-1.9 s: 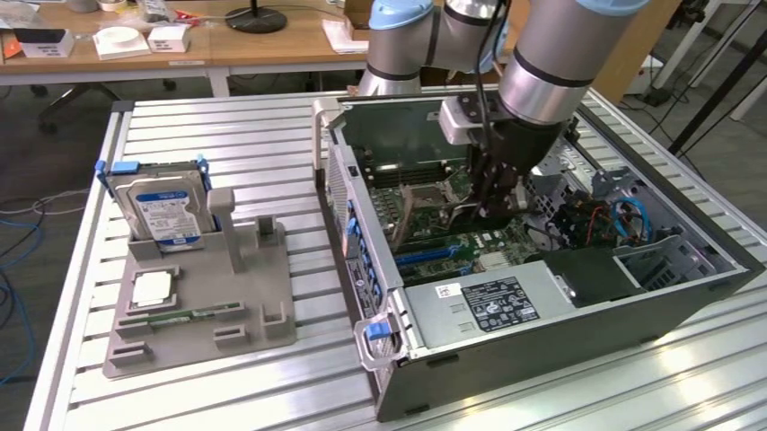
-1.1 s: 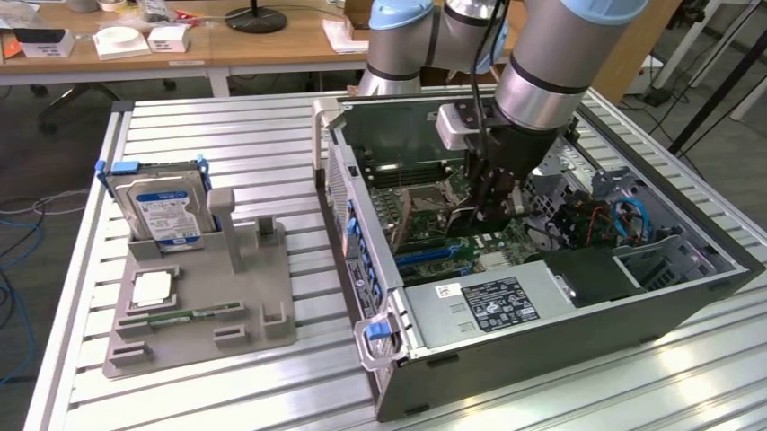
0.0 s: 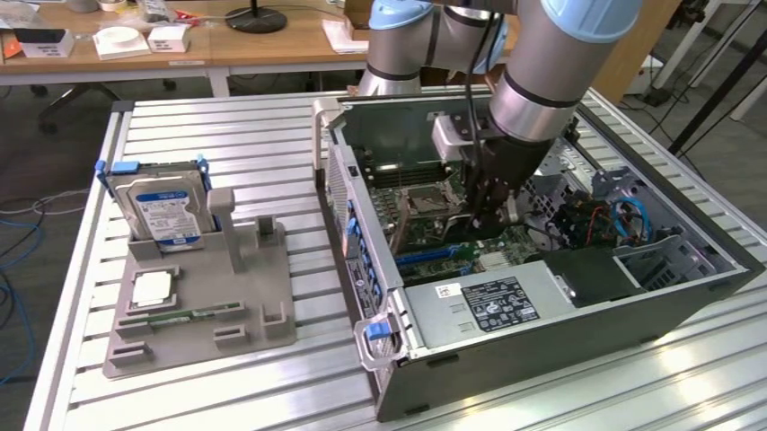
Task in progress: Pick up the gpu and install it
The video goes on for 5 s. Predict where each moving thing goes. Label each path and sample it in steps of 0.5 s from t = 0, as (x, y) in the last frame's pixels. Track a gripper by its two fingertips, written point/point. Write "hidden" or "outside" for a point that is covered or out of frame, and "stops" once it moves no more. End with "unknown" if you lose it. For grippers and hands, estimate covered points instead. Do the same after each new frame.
graphics card: (448, 227) (447, 229) (445, 232) (442, 235) (439, 236) (436, 237) (434, 237) stops
gripper: (466, 222)/(470, 232) (465, 223)/(469, 233) (464, 225)/(468, 235) (460, 228)/(464, 238) (457, 230)/(461, 240) (453, 230)/(457, 240) (451, 230)/(455, 240) (448, 231)/(452, 241) (444, 232)/(448, 242) stops

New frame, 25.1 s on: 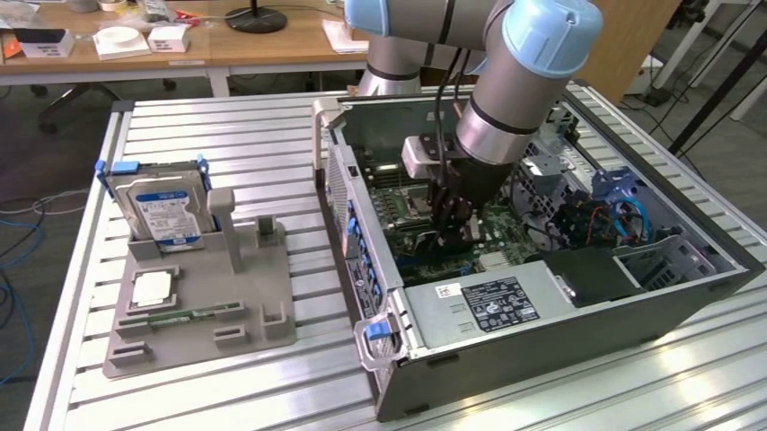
gripper: (431, 240)/(434, 250) (430, 238)/(435, 252) (429, 232)/(438, 257) (429, 232)/(438, 256) (431, 225)/(440, 249) (433, 218)/(442, 242) (434, 212)/(444, 236) (436, 217)/(442, 232) (438, 222)/(439, 227) stops

